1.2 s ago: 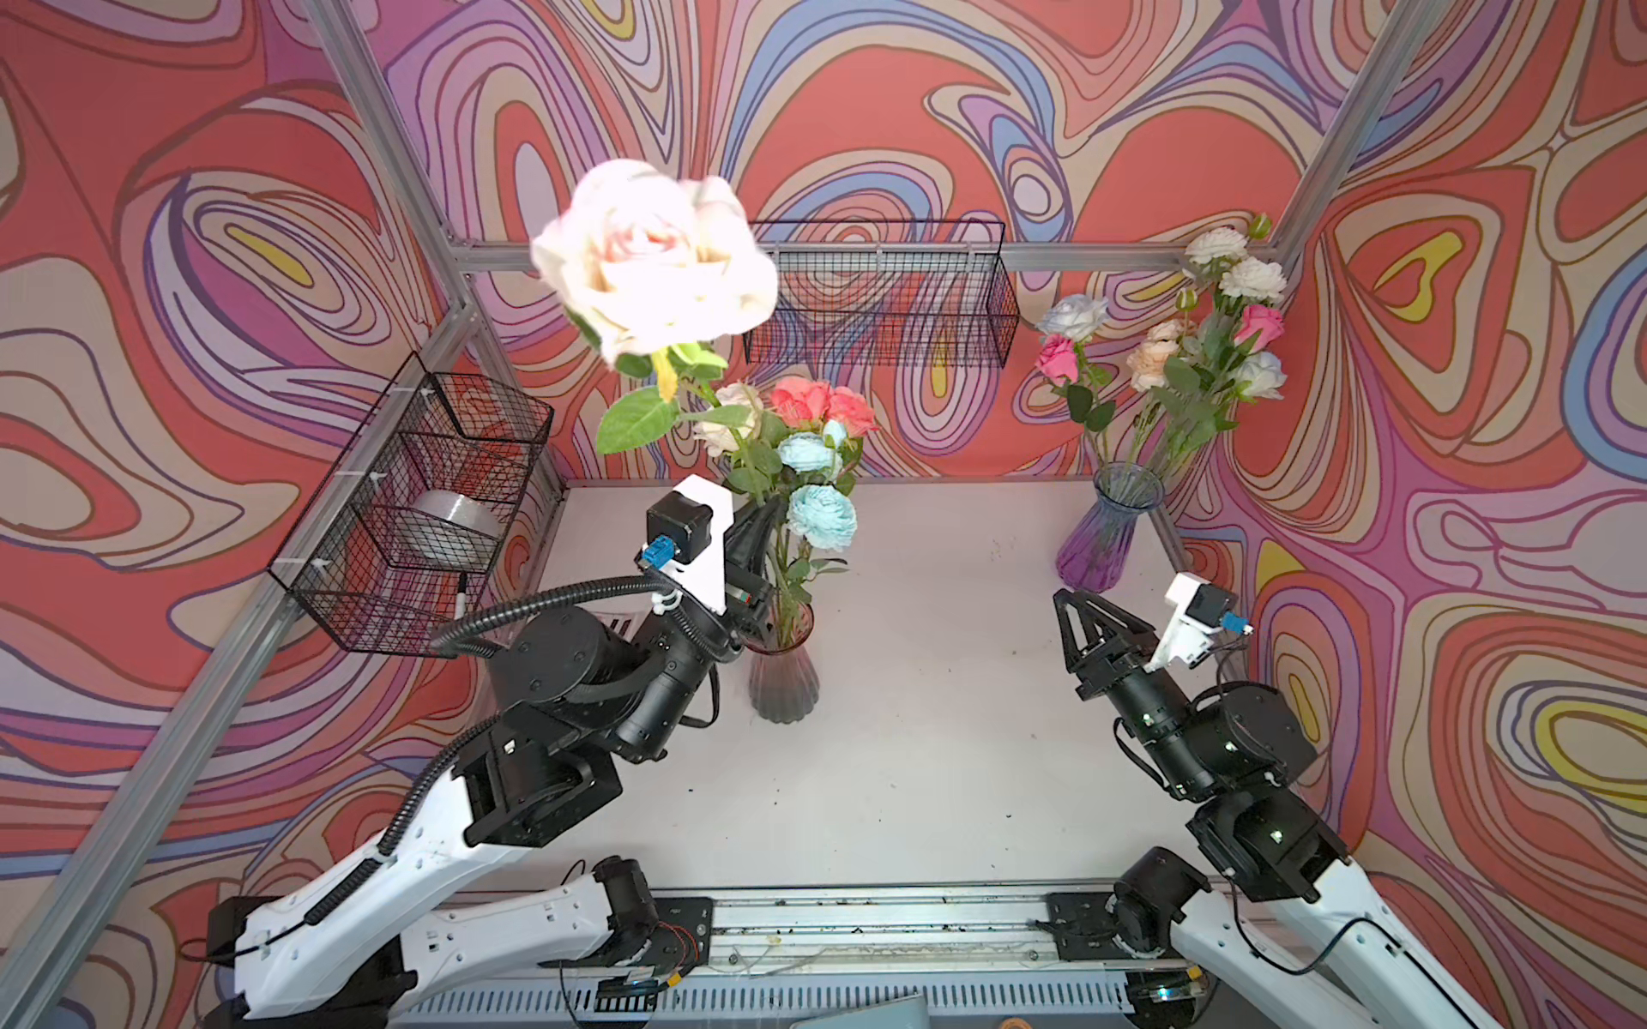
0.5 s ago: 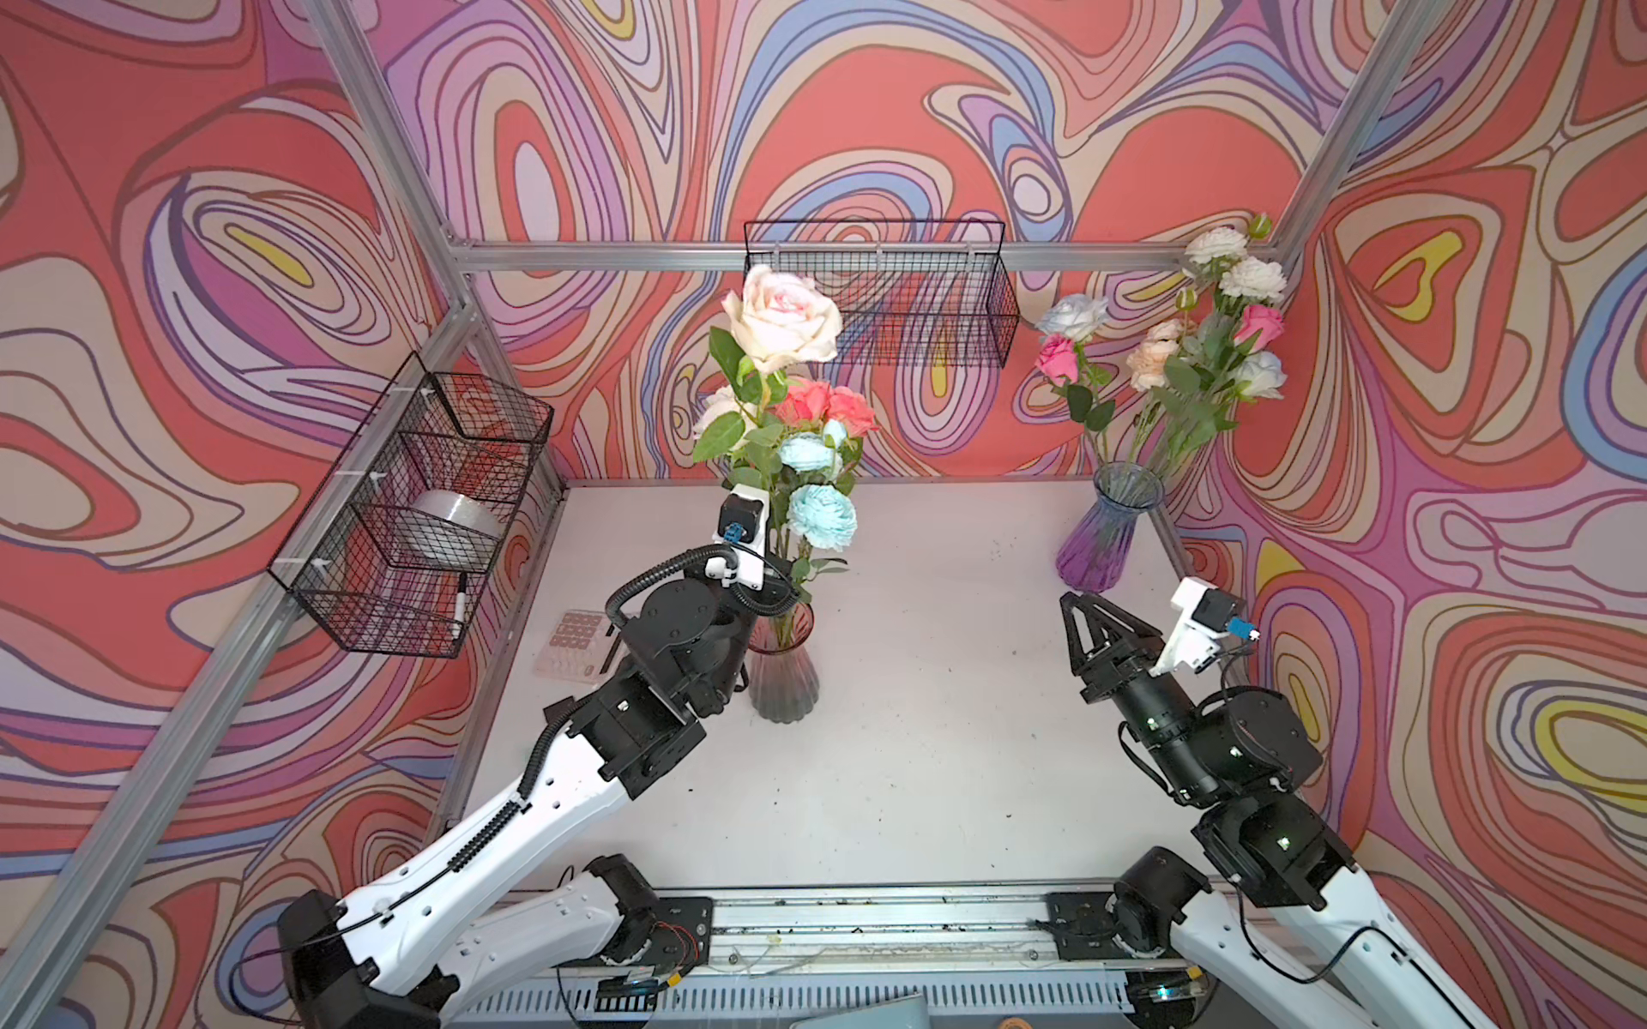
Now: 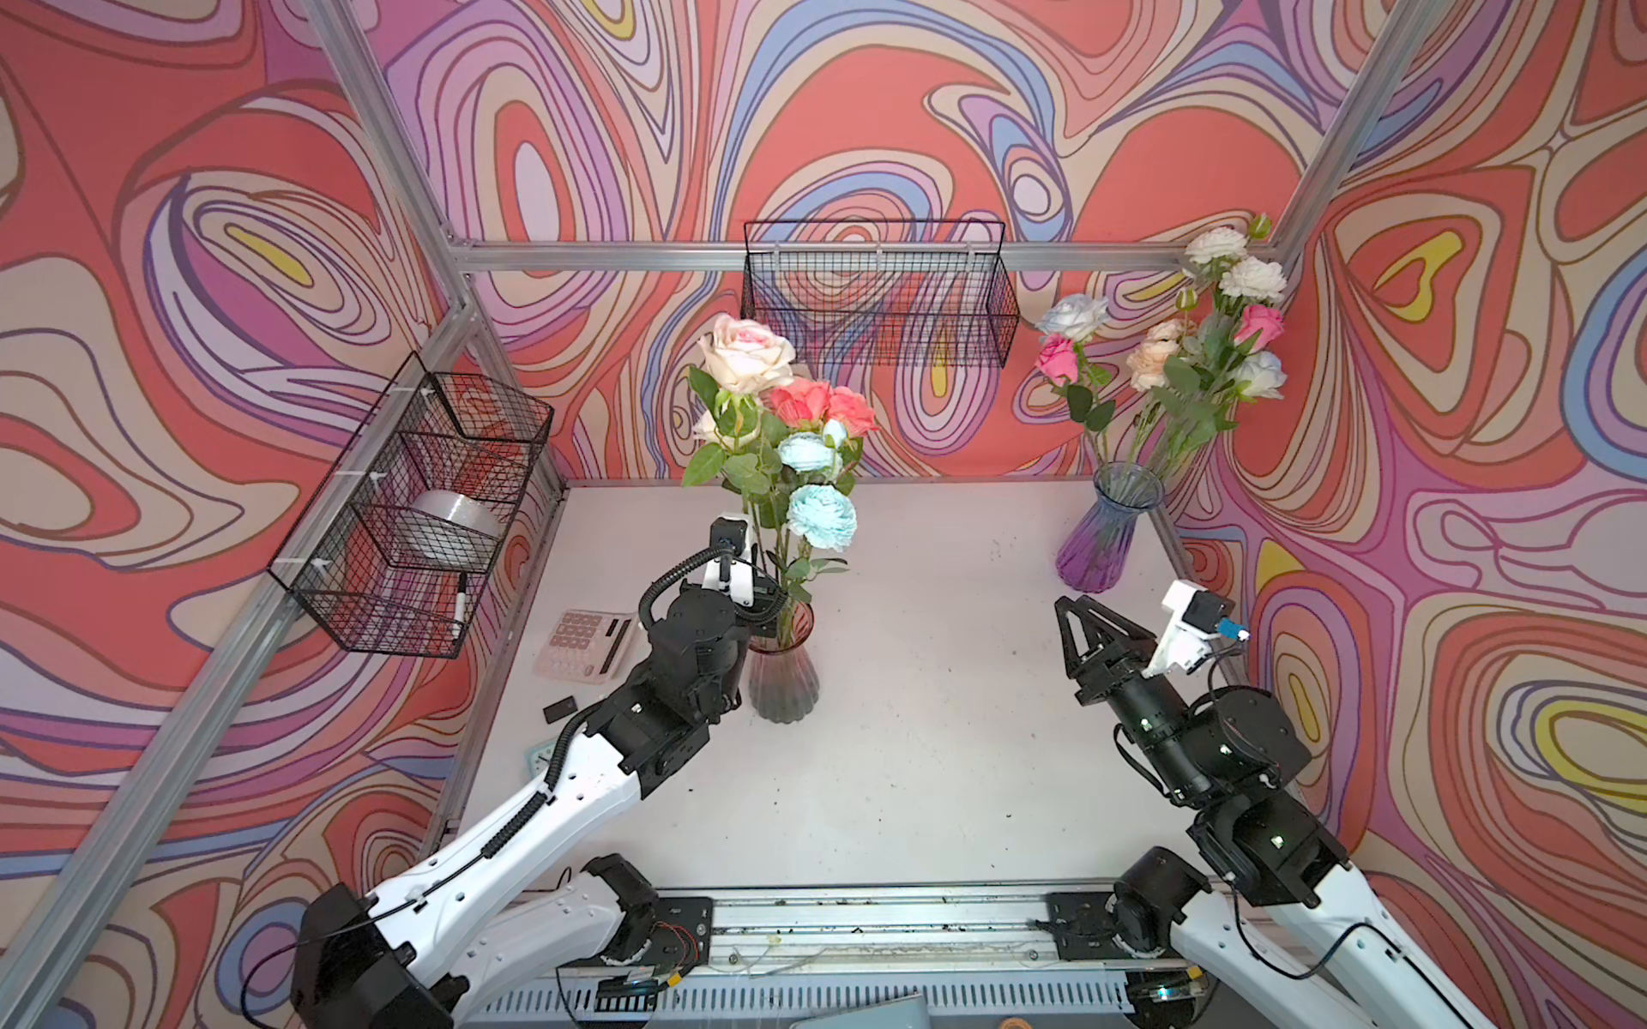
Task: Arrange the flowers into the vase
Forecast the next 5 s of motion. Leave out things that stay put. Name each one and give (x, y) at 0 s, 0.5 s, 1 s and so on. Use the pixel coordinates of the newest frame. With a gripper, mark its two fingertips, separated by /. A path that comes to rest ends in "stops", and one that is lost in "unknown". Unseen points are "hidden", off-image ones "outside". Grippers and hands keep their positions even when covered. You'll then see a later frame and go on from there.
large pale pink rose: (741, 417) (736, 466) (736, 480) (736, 484) (737, 483) (751, 481) (779, 484) stops
pink and grey ribbed glass vase: (780, 659) (780, 659) (780, 659) (780, 659) (780, 658) (792, 656) (818, 656) stops
robot's left gripper: (750, 546)/(753, 547) (744, 565)/(768, 568) (705, 577)/(753, 580) (627, 639)/(669, 620) (697, 677)/(720, 664) (737, 675)/(759, 665) (759, 670)/(784, 663) (633, 648)/(698, 620) (619, 664)/(692, 661) (609, 654)/(675, 647) (631, 615)/(694, 613)
robot's right gripper: (1059, 599)/(1076, 599) (1056, 602)/(1073, 602) (1050, 604)/(1068, 604) (1040, 606)/(1058, 607) (1050, 615)/(1070, 616) (1048, 611)/(1069, 612) (1054, 609)/(1076, 610) (1045, 597)/(1106, 607) (1000, 636)/(1065, 621) (1046, 612)/(1108, 613) (1046, 593)/(1105, 595)

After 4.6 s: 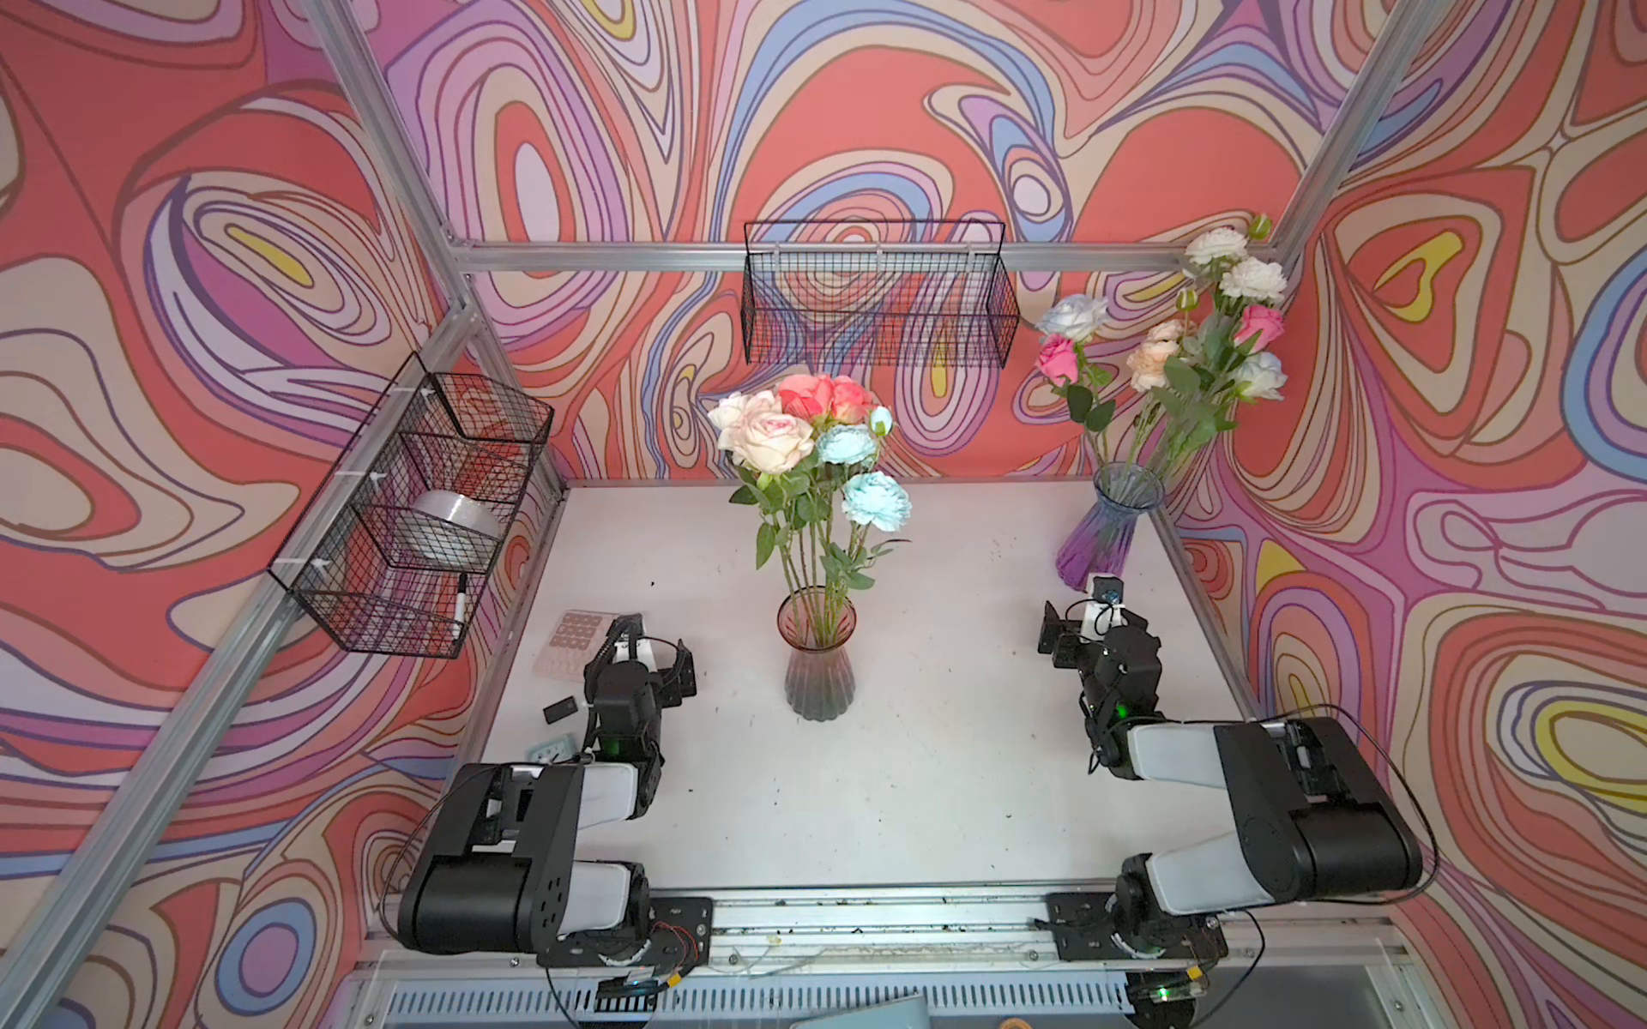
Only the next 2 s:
robot's left gripper: (613, 650)/(679, 643) (632, 613)/(694, 611) stops

